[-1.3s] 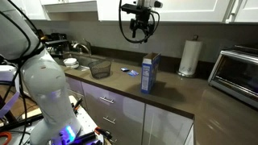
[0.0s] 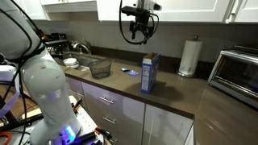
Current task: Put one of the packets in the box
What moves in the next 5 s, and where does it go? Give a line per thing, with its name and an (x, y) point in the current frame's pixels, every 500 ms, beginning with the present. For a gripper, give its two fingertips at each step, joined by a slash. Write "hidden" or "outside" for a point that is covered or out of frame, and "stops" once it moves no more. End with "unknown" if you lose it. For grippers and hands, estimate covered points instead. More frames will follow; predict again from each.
gripper: (145, 44)/(134, 40) (143, 46)/(133, 41) (136, 53)/(126, 49) (137, 60)/(128, 56) (140, 64)/(131, 60) (139, 64)/(130, 61) (139, 66)/(130, 64) (139, 68)/(131, 66) (137, 74)/(130, 71) (135, 73)/(132, 72) (131, 71)/(130, 70)

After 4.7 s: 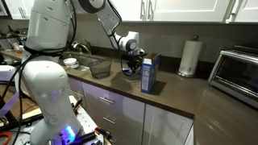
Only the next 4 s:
blue snack packet: (133, 72) (128, 68) (125, 59) (130, 49) (138, 45) (142, 46) (147, 50) (150, 53) hidden
gripper: (134, 73)/(132, 72) (130, 69)/(128, 69) (126, 61)/(125, 60) (132, 49)/(131, 49) (141, 45)/(139, 45) (146, 45)/(144, 45) (150, 49)/(149, 49) (154, 53)/(153, 52) (156, 54)/(152, 53)

